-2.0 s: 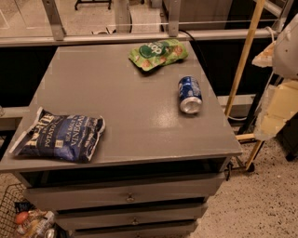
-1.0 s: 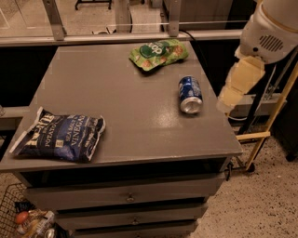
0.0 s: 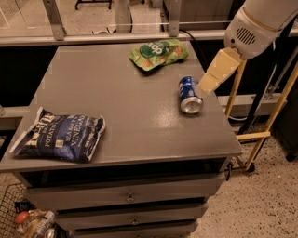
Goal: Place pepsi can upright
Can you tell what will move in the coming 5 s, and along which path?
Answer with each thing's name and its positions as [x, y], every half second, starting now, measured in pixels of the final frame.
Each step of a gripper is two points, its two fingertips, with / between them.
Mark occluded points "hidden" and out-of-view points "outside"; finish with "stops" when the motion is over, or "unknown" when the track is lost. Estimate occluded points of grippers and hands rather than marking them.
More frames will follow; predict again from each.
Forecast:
blue Pepsi can: [190, 95] [190, 95] [190, 95] [190, 95] [190, 95] [190, 95] [190, 95] [192, 92] [195, 90] [195, 89] [183, 92]
robot gripper: [199, 95]/[233, 52] [186, 88]/[227, 60] [170, 80]/[224, 72] [171, 83]/[228, 82] [170, 84]/[227, 86] [167, 86]/[222, 87] [166, 91]/[213, 90] [172, 90]/[209, 86] [177, 90]/[205, 81] [178, 88]/[200, 77] [166, 88]/[181, 73]

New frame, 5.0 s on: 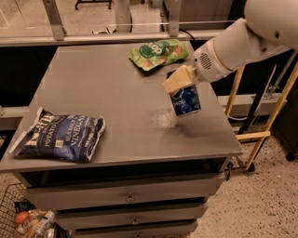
blue Pepsi can: [183, 92] [181, 86] [179, 80] [177, 76] [176, 77] [175, 83] [175, 88] stops
robot gripper: [166, 88]/[181, 73] [164, 82]/[178, 67] [162, 75]/[175, 62] [162, 73]/[173, 58] [163, 77]/[174, 59] [163, 84]/[174, 66] [164, 89]/[175, 70] [165, 89]/[176, 72] [165, 89]/[177, 73] [165, 90]/[177, 73] [164, 91]/[176, 74]

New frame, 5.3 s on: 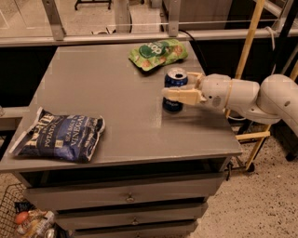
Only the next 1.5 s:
robot gripper: [163, 93]/[176, 74] [171, 95]/[185, 68] [180, 97]/[194, 61] [185, 99]/[200, 56]

